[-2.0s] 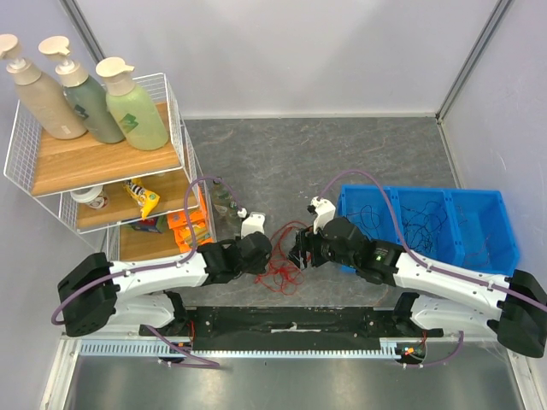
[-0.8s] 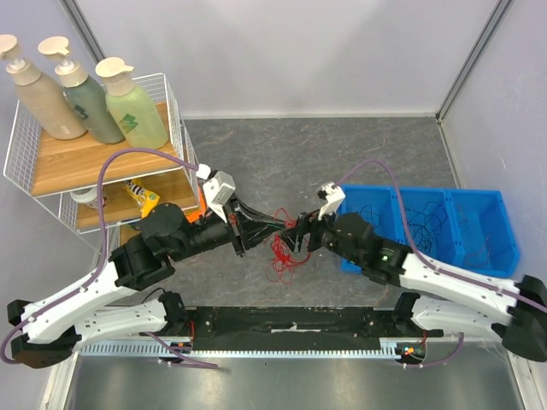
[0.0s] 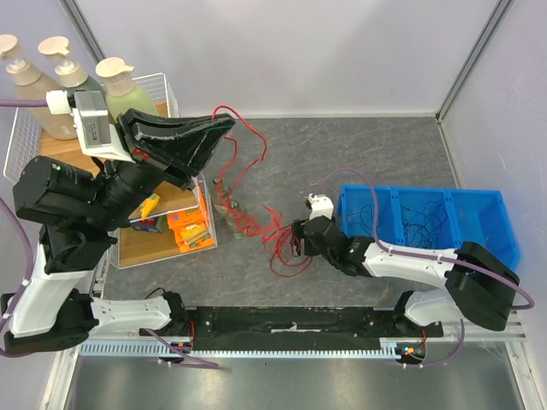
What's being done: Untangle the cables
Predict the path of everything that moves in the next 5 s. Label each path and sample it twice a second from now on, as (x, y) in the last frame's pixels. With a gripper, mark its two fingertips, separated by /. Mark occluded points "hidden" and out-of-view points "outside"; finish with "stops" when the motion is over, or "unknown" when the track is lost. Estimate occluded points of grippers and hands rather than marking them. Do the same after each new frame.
red cable: (243, 178) (268, 171) (267, 164) (254, 163) (170, 130) (215, 148) (262, 166) (279, 184) (296, 195) (365, 186) (440, 181)
red cable: (271, 229) (261, 270) (270, 246) stops
robot's left gripper: (237, 116)/(237, 116) (270, 117)/(270, 117) (260, 111)/(260, 111) (230, 92)/(230, 92) (123, 55)/(123, 55) (204, 75)/(204, 75) (249, 116)/(249, 116) (272, 148)/(272, 148) (275, 160)/(277, 161) (270, 190)/(291, 198) (275, 206)/(293, 215)
robot's right gripper: (292, 241)/(315, 236) (284, 233)/(305, 218) (271, 229)/(287, 212) (289, 226)/(289, 226) (301, 232)/(301, 232) (294, 221)/(319, 211) (293, 217)/(313, 194) (266, 215)/(283, 195) (293, 206)/(293, 206) (373, 189)/(373, 189) (462, 168)/(462, 168)

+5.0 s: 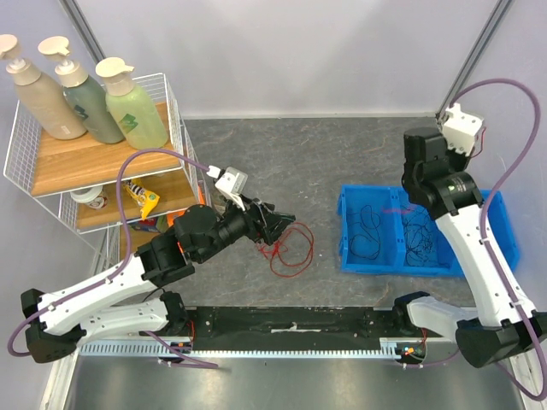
red cable: (442, 181) (499, 188) (503, 207) (493, 237) (479, 247) stops
red cable: (272, 245) (272, 245) (272, 245) (272, 245) (272, 245) hidden hidden hidden hidden (271, 224) (278, 237)
robot's left gripper: (275, 206)/(293, 215) (275, 211)/(292, 220) (269, 215)/(285, 224) (264, 221)/(280, 230) (281, 234)/(294, 242) (271, 254)/(287, 263) (276, 249)/(281, 252) (280, 243)/(292, 251) (284, 235)/(284, 235) (278, 215)/(278, 215) (286, 224)/(286, 224)
robot's right gripper: (463, 167)/(463, 167) (498, 183)/(498, 183) (502, 200)/(502, 200) (487, 219)/(496, 231) (400, 172)/(422, 179) (306, 216)/(323, 207) (320, 208)/(339, 199) (320, 210)/(339, 202) (321, 212)/(340, 204) (296, 233)/(310, 218) (263, 250)/(274, 234)

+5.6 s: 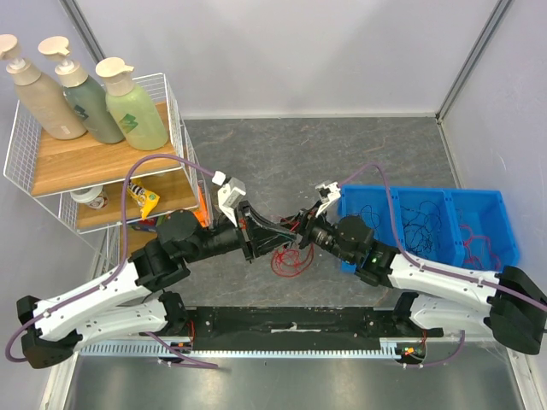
red cable: (287, 252) (283, 251) (273, 240) (266, 218) (270, 214) (274, 211) (275, 211) (272, 202) (249, 164) (229, 166) (237, 171)
robot's left gripper: (295, 234)/(295, 234) (275, 248)/(275, 248) (276, 231)/(276, 231) (268, 196)/(268, 196) (275, 187)/(275, 187) (277, 185)/(277, 185) (277, 185)/(277, 185) (274, 179)/(274, 179) (225, 127)/(225, 127) (184, 102)/(184, 102) (191, 101)/(191, 101)
robot's right gripper: (267, 227)/(281, 219) (300, 216)/(309, 215) (303, 220)/(321, 209) (290, 227)/(300, 219) (273, 227)/(283, 217) (272, 234)/(282, 224) (270, 235)/(275, 229) (279, 234)/(279, 234) (315, 253)/(315, 253) (323, 247)/(323, 247) (324, 247)/(324, 247)

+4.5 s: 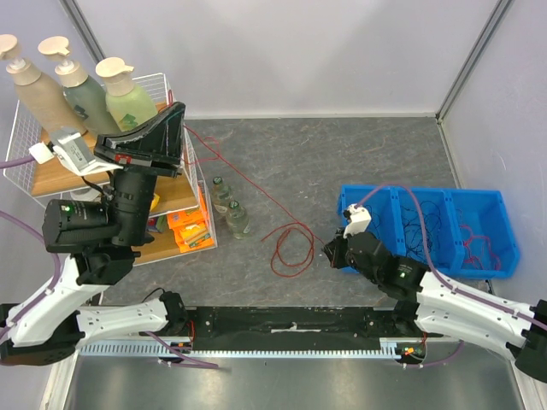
red cable: (228, 166) (238, 172) (276, 198) (270, 215) (269, 225) (277, 232) (289, 242) (312, 228) (366, 180) (470, 170) (482, 201)
robot's left gripper: (184, 102)/(184, 102) (191, 102)/(191, 102) (267, 148)/(267, 148) (267, 172)/(267, 172) (270, 177)/(270, 177) (271, 180)/(271, 180) (250, 214)/(265, 227) (285, 226)/(292, 251) (271, 217)/(281, 243) (272, 218)/(283, 241) (276, 221)/(285, 245)
robot's right gripper: (323, 247)/(323, 247) (324, 247)/(324, 247) (296, 239)/(313, 221) (273, 222)/(289, 201) (259, 220)/(271, 200) (260, 216)/(260, 216) (284, 231)/(284, 231) (275, 242)/(275, 242) (341, 164)/(341, 164) (479, 130)/(479, 130) outside

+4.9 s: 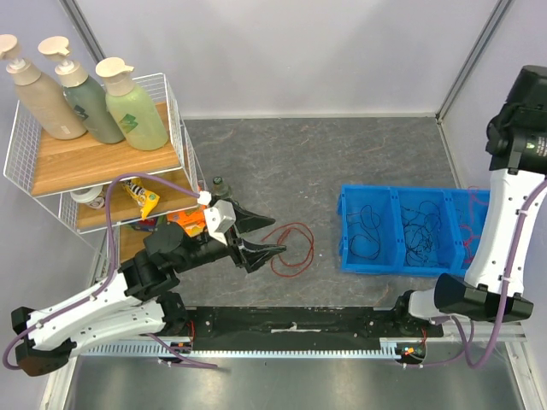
red cable: (480, 201) (494, 207) (479, 224) hidden (421, 226) (423, 230) (423, 230) (423, 230) (427, 226) hidden (491, 225)
robot's left gripper: (276, 221)/(285, 245) (276, 222)/(286, 245) (282, 228)/(292, 248) (285, 228)/(297, 246) (272, 223)/(287, 238) (269, 225)/(284, 240) (266, 226)/(280, 240) (268, 228)/(282, 242) (266, 227)/(280, 241) (273, 232)/(287, 245) (278, 230)/(291, 244)
robot's right gripper: outside (498, 177)/(498, 177) (460, 218)/(460, 218) (456, 190)/(471, 207) (426, 164)/(451, 181) (427, 202)/(443, 218) (417, 203)/(429, 220) (411, 200)/(418, 210) (424, 200)/(424, 200) (487, 178)/(487, 178) (485, 204)/(488, 207)

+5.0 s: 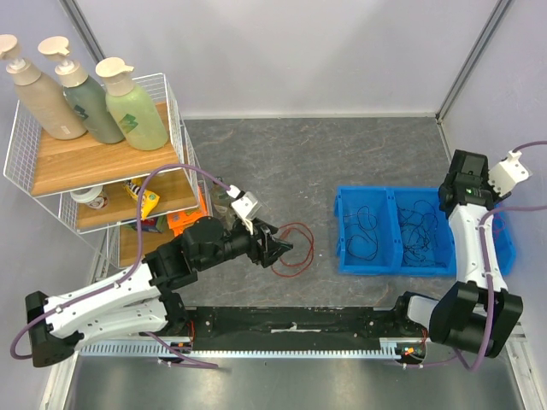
red cable: (491, 225) hidden hidden (470, 221) (470, 221) (470, 221) (470, 221) (470, 221) hidden hidden (470, 221)
red cable: (291, 249) (291, 249) (291, 249) (291, 249) (291, 249) (291, 234) (307, 201) (391, 156) (457, 150) hidden hidden
robot's left gripper: (278, 230)/(292, 244) (282, 232)/(295, 245) (258, 224)/(270, 237) (248, 220)/(259, 235) (251, 222)/(262, 236) (252, 222)/(263, 236) (253, 222)/(264, 236) (254, 222)/(265, 236) (254, 222)/(265, 236) (255, 225)/(265, 239) (262, 225)/(273, 239)
robot's right gripper: (483, 203)/(488, 210) (473, 183)/(491, 202) (299, 198)/(319, 188) (293, 241)/(308, 235) (305, 243)/(321, 240) (302, 239)/(302, 239) (329, 187)/(329, 187) (423, 141)/(423, 141) (498, 150)/(498, 150) (536, 181)/(536, 181) outside

